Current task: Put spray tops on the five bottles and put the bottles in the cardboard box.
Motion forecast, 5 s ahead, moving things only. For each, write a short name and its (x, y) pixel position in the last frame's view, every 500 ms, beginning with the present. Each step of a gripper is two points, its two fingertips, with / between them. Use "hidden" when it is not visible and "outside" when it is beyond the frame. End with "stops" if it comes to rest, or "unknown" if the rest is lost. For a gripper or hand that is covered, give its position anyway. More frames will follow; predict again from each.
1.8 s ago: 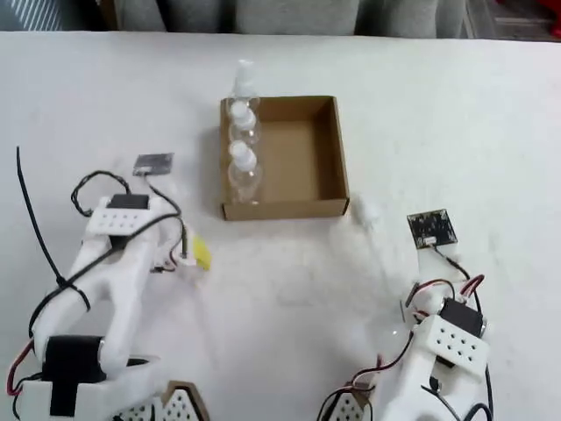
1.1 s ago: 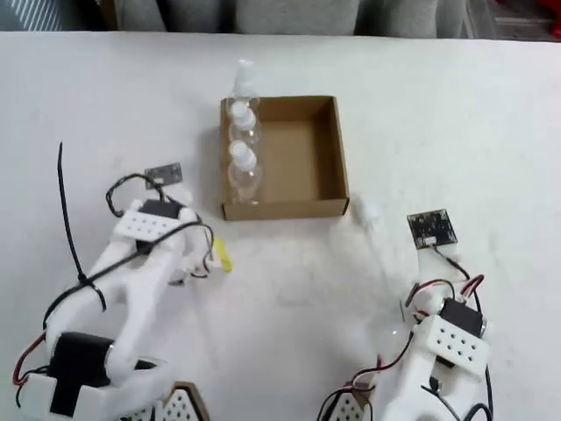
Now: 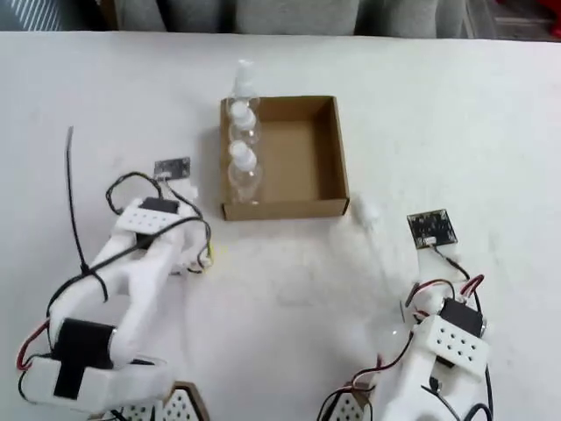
white spray top with tube: (186, 274) (174, 268) (174, 268) (174, 268) (174, 268) hidden (191, 114) (265, 52) (311, 58) (306, 72) (306, 94)
clear plastic bottle: hidden hidden hidden (436, 171) (375, 160) (366, 182) (325, 195) (305, 205) stops
left gripper: (182, 261)/(209, 261) (175, 250)/(201, 254) (175, 250)/(201, 254) (175, 250)/(201, 254) (175, 250)/(201, 254) (168, 230)/(193, 233) (176, 125)/(215, 130) (251, 52)/(295, 58) (298, 59)/(339, 69) (293, 71)/(335, 82) (293, 90)/(333, 101)
right gripper: (412, 300)/(447, 296) (418, 279)/(454, 279) (438, 227)/(475, 233) (414, 155)/(457, 163) (353, 139)/(394, 143) (342, 164)/(383, 162) (300, 184)/(341, 176) (280, 196)/(318, 184) stops

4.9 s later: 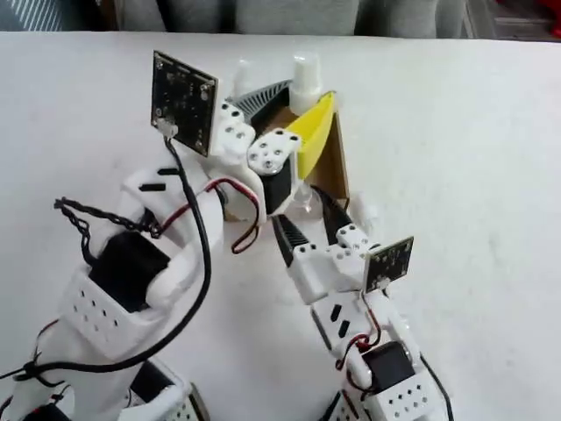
white spray top with tube: (305, 85) (310, 128) (305, 151) (297, 169) (298, 179) (305, 177) (330, 169) (349, 153) (338, 104) (318, 74) (317, 73)
clear plastic bottle: (302, 206) (302, 206) (302, 206) (302, 206) (304, 206) (311, 205) (333, 196) (349, 179) (338, 135) (321, 107) (319, 106)
left gripper: (292, 81)/(333, 91) (298, 129)/(334, 140) (293, 153)/(327, 162) (285, 169)/(322, 181) (280, 180)/(334, 209) (259, 189)/(310, 226) (225, 196)/(252, 213) (194, 203)/(201, 205) (178, 209)/(184, 210) stops
right gripper: (277, 197)/(315, 185) (277, 197)/(315, 185) (277, 197)/(315, 185) (277, 197)/(315, 185) (278, 197)/(316, 185) (286, 193)/(325, 183) (307, 181)/(349, 173) (322, 163)/(366, 155) (311, 118)/(354, 109) (297, 86)/(334, 84) (299, 84)/(332, 84)

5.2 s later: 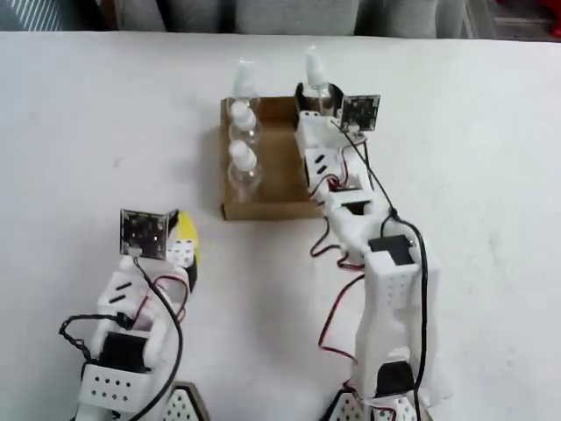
right gripper: (300, 83)/(331, 83) (298, 81)/(329, 81) (299, 82)/(331, 82) (299, 83)/(332, 83) (300, 84)/(335, 84) (300, 88)/(337, 88) (295, 99)/(337, 96) (295, 94)/(338, 93) (301, 95)/(343, 95) (328, 142)/(366, 139) (367, 216)/(400, 208)

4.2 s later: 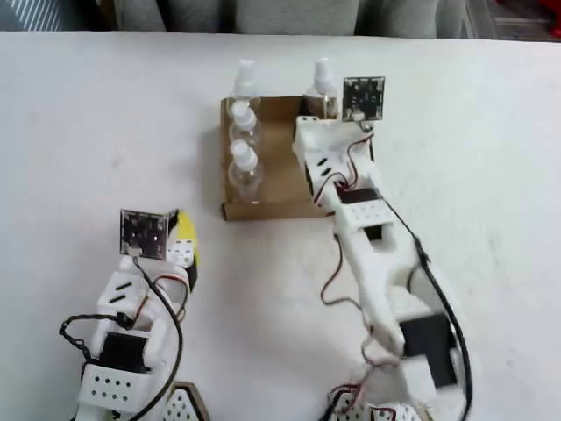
white spray top with tube: hidden hidden (369, 225) (369, 225) hidden hidden hidden hidden (288, 266) stops
left gripper: (178, 210)/(184, 210) (178, 210)/(184, 210) (178, 210)/(184, 210) (177, 212)/(183, 213) (177, 212)/(183, 213) (177, 212)/(183, 213) (177, 212)/(183, 213) (177, 212)/(183, 213) (177, 212)/(183, 213) (191, 221)/(197, 223) (219, 236)/(225, 238)
right gripper: (304, 97)/(345, 98) (343, 171)/(380, 167) (382, 246)/(414, 235) (372, 232)/(402, 223) (360, 223)/(389, 213) (358, 212)/(383, 204) (365, 208)/(386, 204) (329, 232)/(351, 229) (285, 256)/(308, 251) (322, 260)/(353, 254) (387, 280)/(423, 279)

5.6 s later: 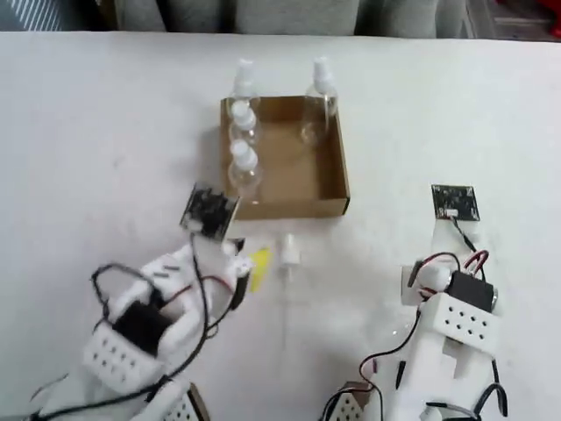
white spray top with tube: (288, 266) (288, 266) (288, 266) (288, 266) (288, 266) (287, 266) (271, 277) (259, 275) stops
clear plastic bottle: (388, 329) (388, 329) (388, 329) (388, 329) (388, 329) (388, 329) (388, 329) (388, 329) (396, 326) (402, 324) (407, 319)
left gripper: (243, 239)/(267, 248) (265, 254)/(294, 260) (278, 258)/(309, 261) (278, 249)/(312, 251) (281, 250)/(313, 253) (282, 249)/(309, 255) (269, 259)/(296, 267) (261, 256)/(289, 265) stops
right gripper: (409, 289)/(446, 291) (410, 291)/(447, 292) (410, 292)/(447, 294) (408, 294)/(445, 296) (408, 294)/(445, 296) (408, 294)/(445, 296) (400, 320)/(430, 300) (398, 332)/(422, 307) (400, 334)/(425, 308) (403, 335)/(429, 309) (408, 334)/(433, 308)

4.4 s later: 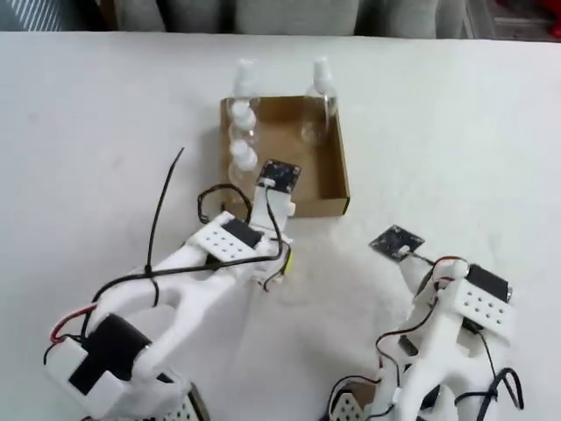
clear plastic bottle: (401, 325) (406, 320) (411, 316) (415, 311) (429, 300) (440, 290) (438, 289) (438, 289) hidden hidden hidden
right gripper: (401, 335)/(428, 310) (407, 334)/(432, 308) (412, 334)/(437, 307) (417, 333)/(442, 305) (436, 320)/(460, 293) (445, 309)/(469, 281) (423, 307)/(444, 276) (416, 307)/(438, 272) (418, 306)/(438, 268) (423, 300)/(440, 263) (437, 281)/(456, 251)

